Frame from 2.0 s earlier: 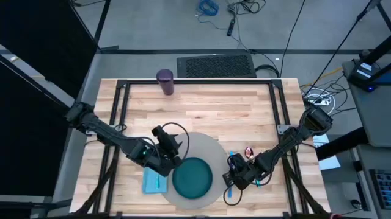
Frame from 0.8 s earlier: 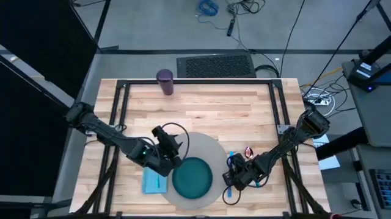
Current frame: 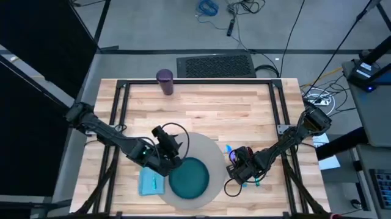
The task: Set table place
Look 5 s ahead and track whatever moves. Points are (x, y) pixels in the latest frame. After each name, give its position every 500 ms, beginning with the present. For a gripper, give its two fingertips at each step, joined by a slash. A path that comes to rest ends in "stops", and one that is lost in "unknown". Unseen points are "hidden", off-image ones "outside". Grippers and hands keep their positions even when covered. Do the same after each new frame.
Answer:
left gripper: (178, 135)/(183, 142) (178, 136)/(183, 142) (178, 136)/(183, 143) (178, 136)/(183, 143) (178, 136)/(183, 143) (178, 136)/(183, 143) (178, 136)/(183, 143) (182, 137)/(186, 145) (187, 139)/(191, 147) (193, 141)/(197, 148) (197, 133)/(200, 142)
right gripper: (233, 164)/(236, 164) (238, 163)/(241, 163) (239, 163)/(243, 163) (239, 163)/(242, 163) (239, 163)/(242, 163) (237, 165)/(242, 165) (236, 166)/(241, 166) (232, 166)/(237, 168) (226, 166)/(230, 169) (221, 165)/(224, 170) (234, 151)/(236, 154)

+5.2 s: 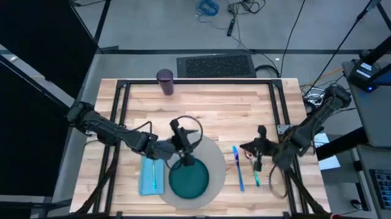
purple cup: (166, 82) (166, 82) (166, 82) (166, 82) (168, 84) (180, 95) (191, 106) (201, 112) (206, 114) (208, 123) (209, 125)
left gripper: (199, 130)/(202, 139) (192, 102)/(194, 108) (159, 87)/(162, 91) (157, 78)/(160, 82) (160, 81)/(166, 80) (174, 90)/(175, 92) (187, 99)/(185, 105) (198, 105)/(193, 111) (205, 111)/(198, 114) (208, 120)/(201, 123) (208, 122)/(201, 124)
right gripper: (239, 145)/(241, 147) (226, 117)/(227, 118) (200, 97)/(201, 100) (189, 92)/(189, 97) (195, 92)/(194, 99) (201, 93)/(199, 99) (206, 94)/(205, 99) (226, 95)/(225, 99) (240, 100)/(239, 103) stops

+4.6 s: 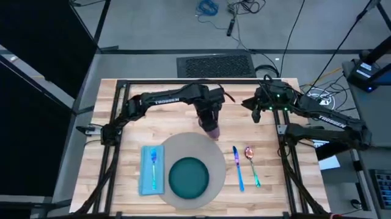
left gripper: (208, 122)/(201, 125) (208, 122)/(201, 124) (209, 121)/(200, 123) (210, 119)/(201, 120) (209, 113)/(199, 114) (199, 99)/(190, 101) (176, 92)/(175, 95) (165, 96)/(167, 100) (164, 104)/(166, 108) (164, 113)/(165, 117) (157, 114)/(158, 118)
right gripper: (242, 102)/(241, 105) (241, 103)/(240, 106) (241, 105)/(240, 108) (241, 106)/(239, 109) (241, 106)/(239, 109) (245, 107)/(244, 110) (265, 109)/(264, 113) (269, 115)/(268, 120) (256, 124)/(257, 128) (244, 133)/(245, 137) (241, 135)/(243, 139)

